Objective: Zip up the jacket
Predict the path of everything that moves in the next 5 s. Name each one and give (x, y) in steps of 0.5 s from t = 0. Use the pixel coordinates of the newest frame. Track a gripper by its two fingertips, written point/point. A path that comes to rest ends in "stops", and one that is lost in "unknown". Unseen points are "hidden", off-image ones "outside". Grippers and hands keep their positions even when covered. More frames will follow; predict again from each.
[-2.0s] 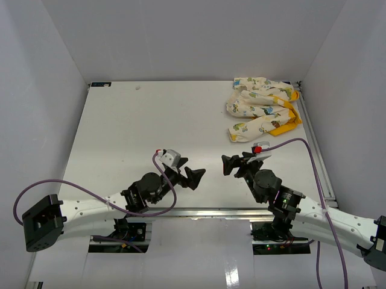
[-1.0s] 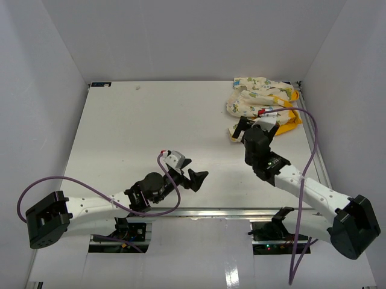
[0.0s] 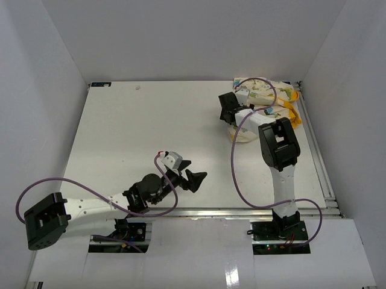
cream patterned jacket with yellow zipper: (264, 108) (265, 111) (265, 112) (266, 112) (268, 121) (258, 143) (258, 144) (258, 144) (249, 148) (210, 158) (207, 159)
robot's left gripper: (192, 161)/(206, 172) (190, 161)/(206, 171) (187, 160)/(203, 170) (186, 160)/(202, 170) (184, 160)/(200, 169) (190, 147)/(207, 153) (213, 141)/(227, 147) (221, 139)/(232, 144) (214, 148)/(214, 148) (179, 172)/(179, 172) (171, 172)/(181, 172)
robot's right gripper: (229, 117)/(246, 121) (245, 132)/(246, 132) (241, 131)/(257, 137) (224, 104)/(240, 110) (240, 143)/(244, 143) (244, 168)/(255, 171) (244, 162)/(259, 167) (245, 162)/(260, 168) (239, 166)/(253, 169) (232, 171)/(244, 172) (234, 159)/(244, 160)

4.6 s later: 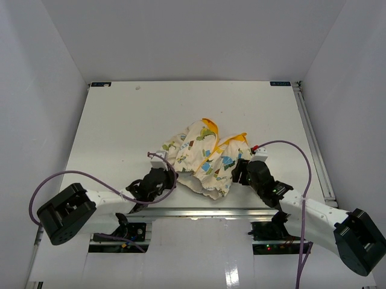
cream patterned jacket with yellow zipper: (207, 159) (207, 159) (208, 160) (210, 160) (211, 160) (211, 160) (213, 161) (215, 162) (217, 164) stops
robot's left gripper: (177, 174)/(177, 174) (171, 171)/(181, 171) (176, 168)/(187, 169) (181, 168)/(191, 171) (202, 164)/(212, 171) (186, 168)/(195, 169) (184, 172)/(194, 172) (195, 167)/(204, 171) (208, 167)/(215, 172) (212, 171)/(218, 175) (213, 170)/(219, 175)
robot's right gripper: (232, 171)/(244, 172) (233, 158)/(243, 159) (210, 168)/(223, 167) (219, 176)/(227, 175) (220, 176)/(228, 175) (209, 170)/(217, 168) (210, 185)/(218, 183) (215, 187)/(219, 186) (217, 187)/(219, 186) stops

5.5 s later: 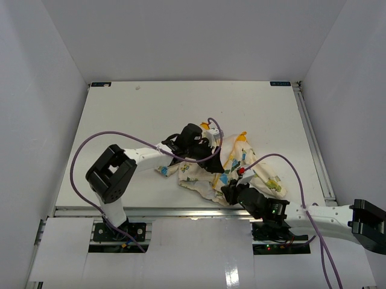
cream patterned jacket with yellow zipper: (220, 165) (221, 166) (221, 167) (221, 167) (220, 165) (215, 164) (209, 162) stops
robot's left gripper: (218, 166)/(224, 171) (219, 171)/(224, 175) (225, 176)/(225, 177) (224, 174)/(224, 174) (215, 164)/(215, 164) (212, 167)/(213, 167) (210, 169)/(211, 169) (210, 166)/(210, 166) (210, 166)/(210, 166) (212, 168)/(212, 168) (213, 168)/(213, 169)
robot's right gripper: (221, 188)/(223, 187) (222, 187)/(224, 187) (222, 188)/(224, 187) (224, 187)/(228, 186) (229, 178)/(235, 177) (233, 168)/(240, 167) (227, 149)/(234, 148) (221, 161)/(225, 159) (209, 181)/(212, 178) (209, 179)/(215, 176) (208, 179)/(214, 176)

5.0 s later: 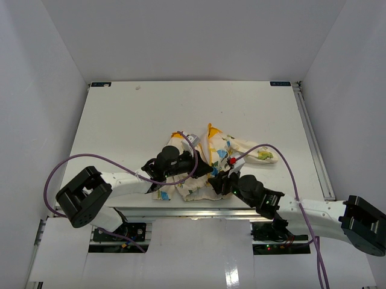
robot's left gripper: (213, 168)/(213, 169) (213, 169)/(213, 169) (213, 169)/(213, 169) (206, 164)/(212, 169) (205, 177)/(209, 181) (208, 180)/(209, 181) (204, 179)/(210, 186) (195, 176)/(205, 180) (203, 176)/(209, 178) (201, 177)/(202, 177) (200, 175)/(201, 175)
robot's right gripper: (208, 179)/(214, 175) (209, 180)/(214, 177) (211, 179)/(211, 179) (211, 176)/(211, 176) (211, 175)/(211, 175) (210, 173)/(210, 173) (212, 171)/(212, 171) (219, 170)/(219, 170) (221, 173)/(221, 173) stops

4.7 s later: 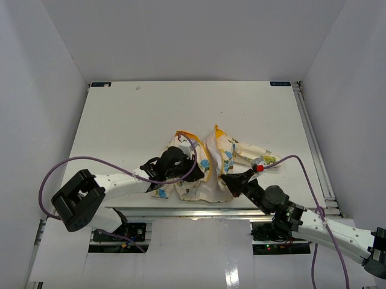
cream patterned jacket with yellow zipper: (208, 164) (208, 165) (209, 170) (209, 175) (209, 178) (208, 179) (208, 180) (208, 182) (206, 185) (205, 189) (205, 191)
robot's left gripper: (203, 174)/(204, 175) (200, 178)/(200, 178) (205, 179)/(206, 179) (199, 178)/(199, 179) (198, 183)/(198, 184) (199, 188)/(199, 189) stops
robot's right gripper: (222, 175)/(222, 175) (221, 176)/(221, 176) (217, 177)/(217, 177) (213, 181)/(213, 181) (210, 187)/(210, 187) (209, 189)/(209, 189) (208, 193)/(208, 193) (206, 196)/(206, 196) (207, 186)/(207, 186) (207, 190)/(207, 190) (208, 190)/(208, 190)

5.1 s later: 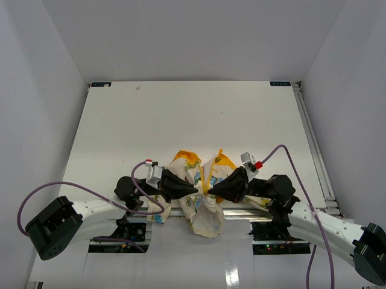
robot's left gripper: (198, 189)/(198, 190) (198, 191)/(198, 192) (198, 192)/(198, 193) (199, 194)/(199, 195) (199, 188)/(198, 195) (200, 180)/(199, 194) (204, 177)/(203, 188) (202, 177)/(202, 190) (206, 178)/(206, 186) (206, 183)/(206, 184) (206, 184)/(206, 184)
robot's right gripper: (208, 189)/(208, 189) (208, 187)/(208, 187) (208, 187)/(208, 187) (207, 187)/(207, 187) (207, 185)/(207, 185) (206, 183)/(206, 183) stops

